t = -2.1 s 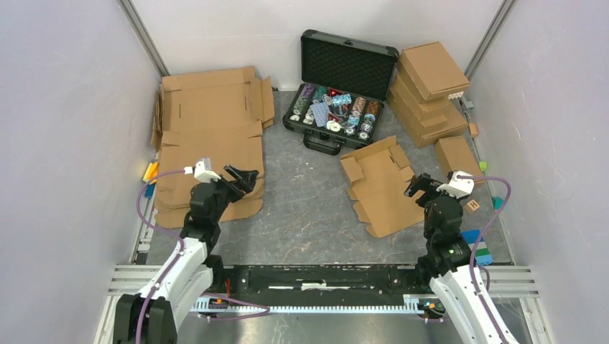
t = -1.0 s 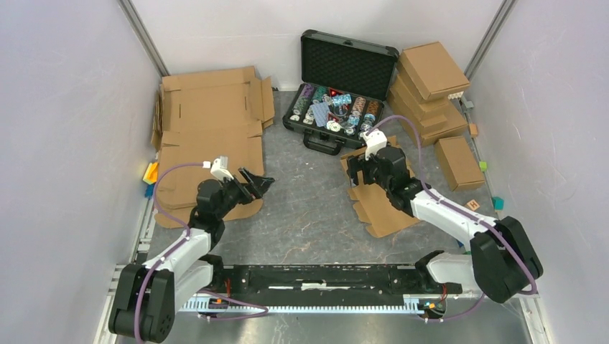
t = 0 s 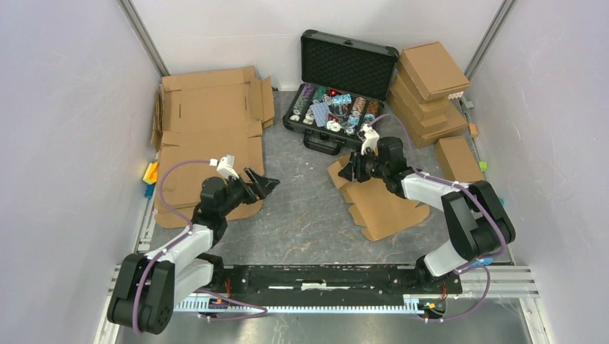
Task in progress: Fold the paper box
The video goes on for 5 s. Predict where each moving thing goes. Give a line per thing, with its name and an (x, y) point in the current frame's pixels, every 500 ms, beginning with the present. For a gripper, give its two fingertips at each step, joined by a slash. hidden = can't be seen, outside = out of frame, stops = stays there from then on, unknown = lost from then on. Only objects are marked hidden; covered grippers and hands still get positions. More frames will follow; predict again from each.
brown cardboard box blank: (381, 196) (379, 193) (369, 195) (358, 197) (354, 200) (354, 200) (355, 199) (354, 196) (338, 187) (334, 183) (333, 182)
robot's left gripper: (264, 185)/(278, 181) (274, 181)/(288, 179) (274, 182)/(290, 180) (274, 183)/(290, 180) (298, 179)/(317, 179) (306, 175)/(325, 177) (323, 181)/(329, 181) (322, 181)/(322, 181) (300, 182)/(300, 182) stops
robot's right gripper: (339, 173)/(344, 172) (326, 186)/(329, 183) (330, 181)/(344, 172) (320, 201)/(320, 201) (330, 212)/(343, 195) (359, 190)/(381, 181) (354, 204)/(374, 196) (352, 202)/(374, 194) (361, 184)/(384, 178) (369, 194)/(391, 192) (362, 195)/(370, 193)

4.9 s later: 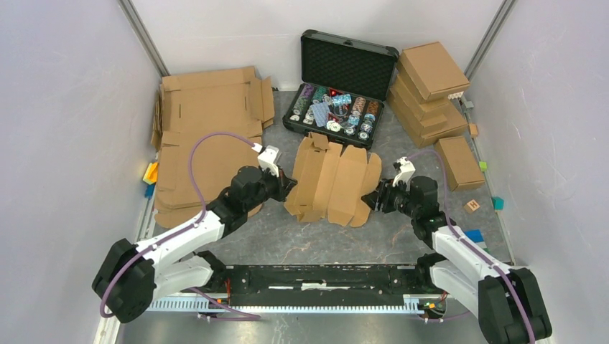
brown cardboard box blank: (333, 181) (331, 187) (332, 174) (331, 173) (333, 172) (336, 166) (339, 167) (338, 167) (337, 166) (337, 168) (335, 173)
robot's left gripper: (296, 181)/(296, 181) (293, 183)/(301, 186) (285, 174)/(301, 178) (276, 164)/(292, 165) (295, 164)/(295, 164) (299, 167)/(299, 167) stops
robot's right gripper: (362, 197)/(371, 194) (368, 187)/(368, 187) (368, 180)/(368, 180) (368, 182)/(368, 182) (367, 181)/(367, 181) (363, 190)/(378, 181) (364, 189)/(386, 180) (372, 175)/(395, 169) (366, 156)/(385, 148) (360, 140)/(374, 132) (361, 162)/(361, 162)

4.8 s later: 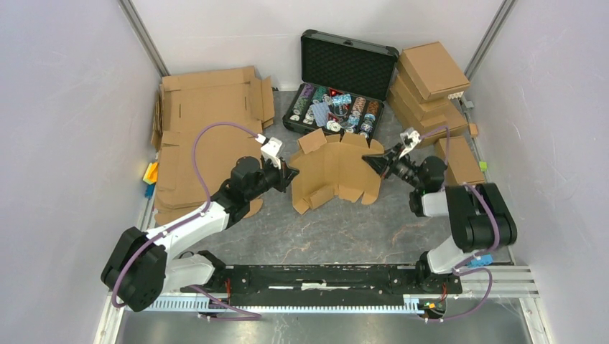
brown cardboard box blank: (337, 171) (331, 177) (332, 179) (333, 182) (334, 184) (337, 183) stops
robot's left gripper: (298, 170)/(298, 170) (294, 168)/(294, 168) (288, 175)/(302, 181) (289, 193)/(303, 197) (292, 197)/(307, 201) (298, 198)/(312, 202) (299, 199)/(319, 205) (299, 202)/(320, 210) (300, 199)/(322, 207) (297, 196)/(320, 203) (292, 200)/(315, 208)
robot's right gripper: (363, 156)/(363, 156) (356, 174)/(356, 174) (361, 180)/(361, 180) (362, 182)/(362, 182) (365, 180)/(365, 180) (364, 181)/(364, 181) (364, 184)/(365, 184) (360, 194)/(363, 191) (360, 197)/(360, 197) (355, 200)/(355, 200) (353, 201)/(353, 201)

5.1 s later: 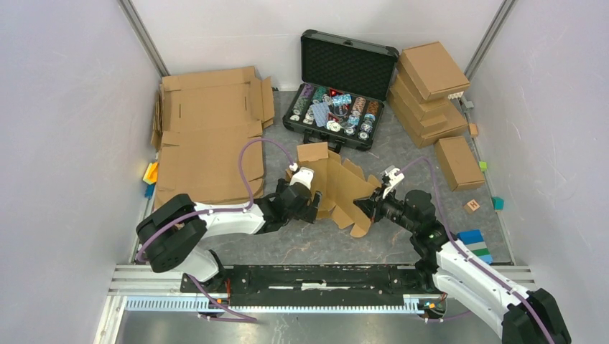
brown cardboard box blank: (337, 188) (335, 188) (334, 189) (333, 188) (330, 187) (330, 187) (330, 168) stops
robot's left gripper: (291, 200)/(314, 208) (292, 203)/(314, 213) (291, 204)/(313, 213) (285, 202)/(308, 208) (280, 198)/(298, 199) (281, 194)/(298, 196) (293, 190)/(293, 190) (299, 192)/(299, 192) (302, 191)/(302, 191) (305, 191)/(305, 191) (308, 188)/(308, 188)
robot's right gripper: (353, 200)/(353, 200) (350, 194)/(350, 194) (350, 204)/(350, 204) (353, 201)/(354, 200) (355, 199)/(356, 199) (356, 199)/(356, 198) (351, 203)/(366, 189) (346, 205)/(366, 192) (342, 194)/(365, 188) (341, 199)/(363, 191) (340, 205)/(360, 194)

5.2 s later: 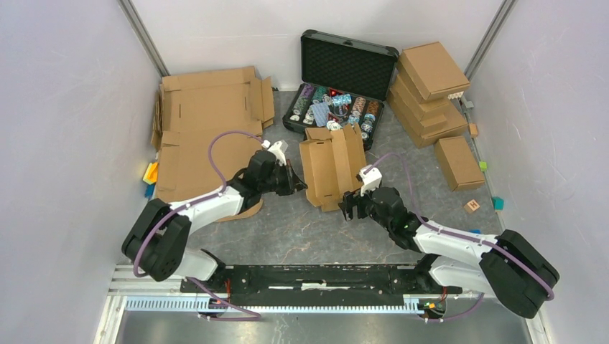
robot's right gripper: (339, 202)/(359, 192) (335, 203)/(353, 192) (334, 204)/(352, 192) (358, 180)/(382, 177) (364, 177)/(370, 176) (356, 172)/(357, 171) (361, 176)/(374, 173) (367, 176)/(368, 176) (349, 172)/(349, 172) (340, 174)/(342, 174) (340, 179)/(342, 177)

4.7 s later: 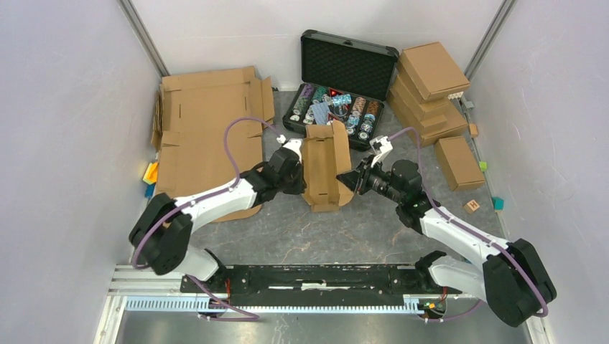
brown cardboard box blank: (327, 166) (329, 166) (334, 171) (336, 172) (336, 178) (335, 179) (333, 180) (332, 177) (332, 172) stops
robot's left gripper: (305, 185)/(305, 185) (300, 183)/(300, 183) (302, 184)/(302, 184) (306, 191)/(306, 191) (309, 194)/(309, 194) (314, 198)/(317, 199) (307, 196)/(320, 201) (306, 192)/(325, 201) (307, 188)/(326, 197) (304, 180)/(322, 187) (304, 178)/(321, 183)
robot's right gripper: (337, 175)/(339, 174) (343, 188)/(346, 187) (352, 196)/(355, 194) (354, 201)/(357, 198) (350, 210)/(353, 208) (347, 215)/(350, 213) (349, 214)/(352, 212) (350, 215)/(353, 213) (348, 207)/(357, 201) (352, 195)/(358, 192) (348, 195)/(349, 194)

